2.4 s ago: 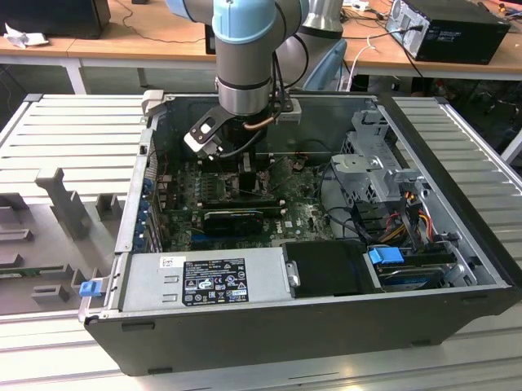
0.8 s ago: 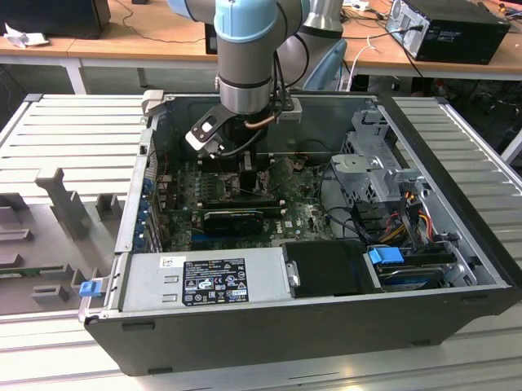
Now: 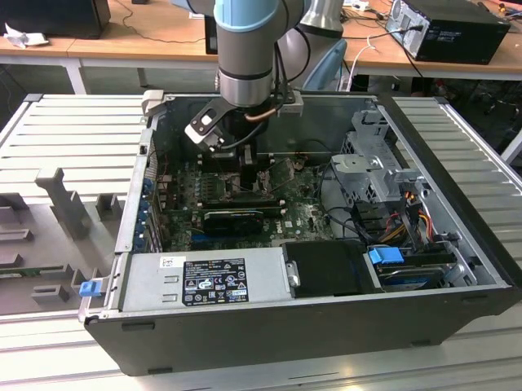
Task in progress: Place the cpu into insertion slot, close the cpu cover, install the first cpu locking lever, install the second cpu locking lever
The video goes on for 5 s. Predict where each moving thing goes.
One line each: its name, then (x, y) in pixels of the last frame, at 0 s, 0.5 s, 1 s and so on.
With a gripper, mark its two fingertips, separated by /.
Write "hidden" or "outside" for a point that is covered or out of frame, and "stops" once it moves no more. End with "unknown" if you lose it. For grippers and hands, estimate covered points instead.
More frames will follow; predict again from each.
gripper: (247, 191)/(245, 172) (246, 185)/(245, 173) (246, 178)/(246, 178) (246, 178)/(246, 177) (246, 176)/(246, 176) (246, 175)/(246, 175) (253, 176)/(253, 175) (255, 175)/(255, 175) (256, 173)/(256, 173) (260, 172)/(260, 172) (261, 170)/(261, 170)

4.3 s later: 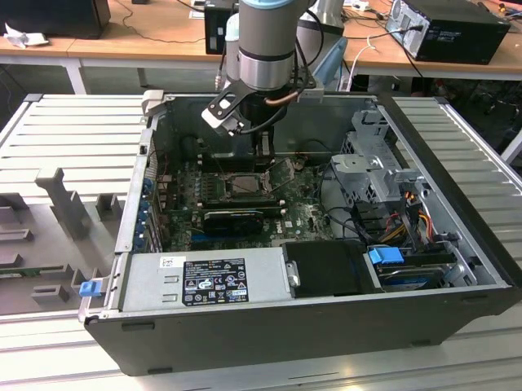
gripper: (257, 173)/(257, 172) (260, 171)/(260, 170) (266, 170)/(266, 170) (267, 168)/(267, 168) (267, 165)/(267, 165) (269, 163)/(269, 163) (274, 163)/(273, 163) (279, 163)/(279, 163) (283, 163)/(283, 163) (289, 163)/(289, 162) (294, 162)/(294, 162)

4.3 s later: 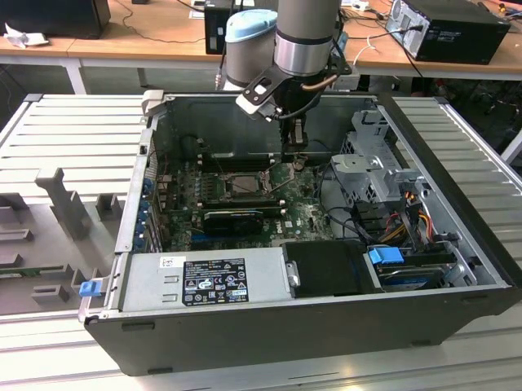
gripper: (286, 163)/(286, 162) (292, 162)/(292, 162) (298, 162)/(298, 162) (299, 164)/(299, 164) (301, 166)/(300, 166) (301, 170)/(301, 170) (299, 171)/(298, 171) (296, 171)/(296, 171) stops

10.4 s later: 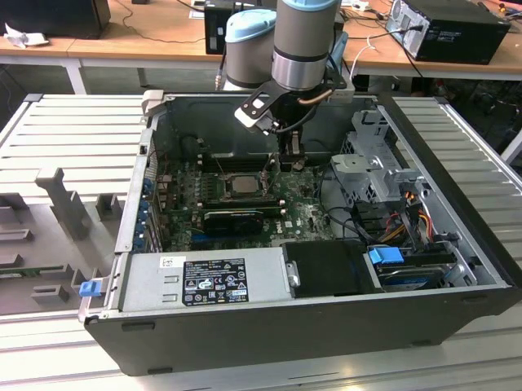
gripper: (284, 171)/(284, 171) (284, 171)/(283, 171) (283, 171)/(283, 171) (282, 171)/(282, 171) (280, 171)/(280, 171) (279, 171)/(279, 171) (279, 171)/(279, 171) (277, 172)/(277, 171) stops

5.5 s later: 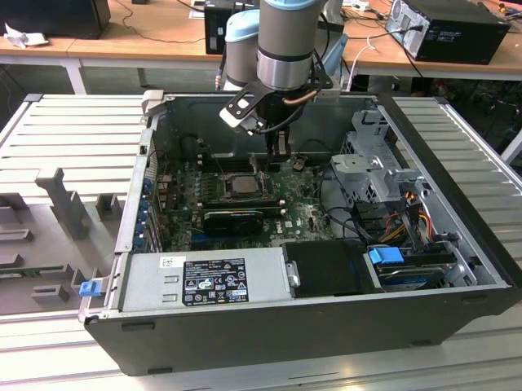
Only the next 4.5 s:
metal cpu cover: (259, 173) (250, 180) (245, 185) stops
gripper: (273, 172)/(273, 171) (272, 172)/(272, 171) (272, 172)/(272, 171) (270, 172)/(270, 171) (264, 172)/(264, 172) (252, 173)/(252, 173) (247, 173)/(247, 173) stops

